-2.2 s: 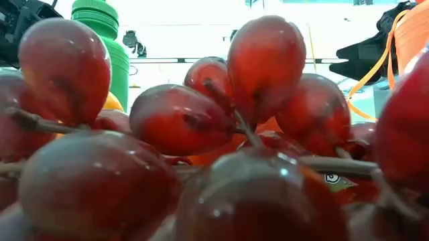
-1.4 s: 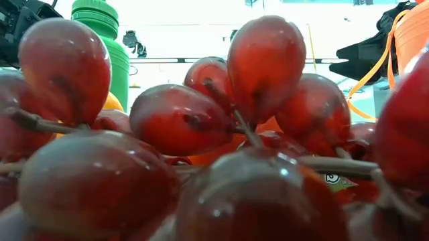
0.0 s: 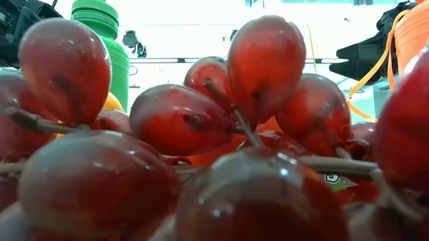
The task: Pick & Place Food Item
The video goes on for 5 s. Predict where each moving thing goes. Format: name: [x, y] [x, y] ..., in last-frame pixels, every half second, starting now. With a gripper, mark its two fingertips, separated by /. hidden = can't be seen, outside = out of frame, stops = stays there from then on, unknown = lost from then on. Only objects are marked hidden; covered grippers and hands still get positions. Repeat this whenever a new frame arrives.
robot's right gripper: [340, 72]/[333, 81] [340, 72]/[333, 81] [340, 72]/[333, 81] [340, 72]/[333, 81] [340, 72]/[333, 81] [340, 72]/[333, 81] [339, 67]/[333, 80] [335, 53]/[333, 78] [338, 35]/[333, 61] outside/[355, 11] outside

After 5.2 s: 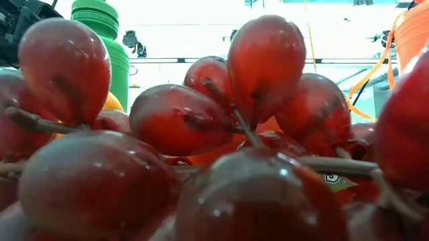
orange bottle with strap: [422, 70] [422, 70] [422, 70] [416, 68] [343, 39] [286, 15] hidden hidden hidden hidden hidden
robot's right gripper: outside outside outside outside outside outside [243, 11]/[248, 22] [234, 63]/[242, 66] [241, 84]/[250, 86] [248, 98]/[257, 99] [246, 96]/[257, 97]

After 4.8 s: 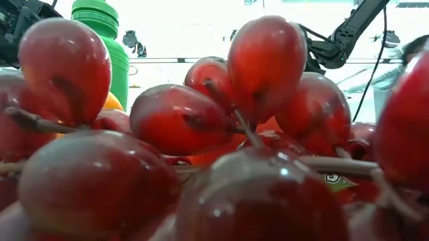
green bottle: [97, 75] [97, 75] [97, 75] [97, 75] [97, 75] [97, 75] [97, 75] [97, 75] [99, 75] [102, 74] [107, 74]
robot's left gripper: [107, 59]/[83, 39] [107, 59]/[83, 39] [107, 59]/[83, 39] [107, 59]/[83, 39] [107, 59]/[83, 39] [107, 30]/[83, 4] [110, 34]/[90, 4] [116, 23]/outside [121, 27]/outside [124, 36]/[89, 3] [126, 25]/outside
robot's right gripper: [247, 98]/[257, 98] [247, 86]/[259, 87] [265, 52]/[274, 56] [300, 28]/[298, 44] [332, 29]/[320, 47] [361, 41]/[348, 52] [362, 58]/[351, 66] stops

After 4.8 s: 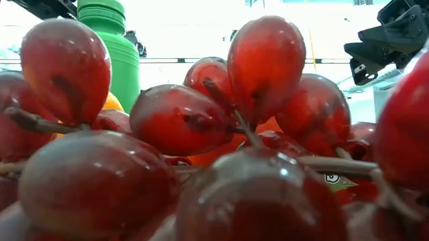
green bottle: [105, 74] [109, 74] [108, 74] [112, 75] [125, 75] [122, 75] [119, 75] [123, 75] stops
robot's left gripper: [125, 31]/outside [128, 5]/outside [120, 21]/outside [118, 21]/outside [125, 31]/outside [123, 25]/outside [121, 26]/outside [124, 11]/outside [123, 41]/[124, 10] [127, 50]/[127, 22] [133, 52]/[134, 24]

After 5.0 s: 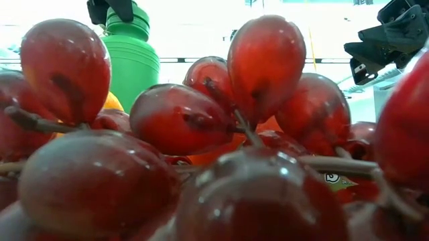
green bottle: [125, 75] [127, 75] [142, 67] [169, 53] [192, 54] [193, 79] [194, 97] hidden hidden hidden hidden
robot's left gripper: [133, 52]/[134, 24] [138, 47]/[138, 24] [146, 31]/[148, 11] [161, 12]/outside [176, 22]/[186, 14] [184, 63]/[193, 58] [185, 85]/[195, 83] [187, 98]/[197, 96] [186, 99]/[199, 97] [188, 97]/[198, 97] [194, 67]/[205, 64]

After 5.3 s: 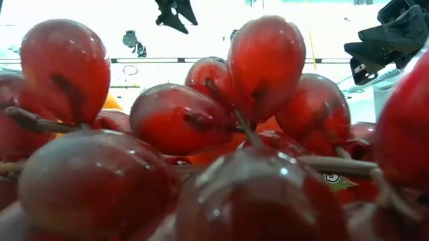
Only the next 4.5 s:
robot's left gripper: [189, 32]/[197, 23] [181, 18]/[178, 0] [158, 47]/[150, 29] [153, 73]/[147, 53] [160, 73]/[155, 53] [160, 81]/[159, 60] stops
robot's right gripper: [362, 59]/[351, 67] [362, 57]/[351, 65] [358, 8]/[348, 21] [326, 5]/[318, 20] [291, 12]/[286, 26] outside/[292, 9] [306, 97]/[306, 97] [330, 137]/[330, 137] [347, 146]/[347, 146] [340, 136]/[340, 136]

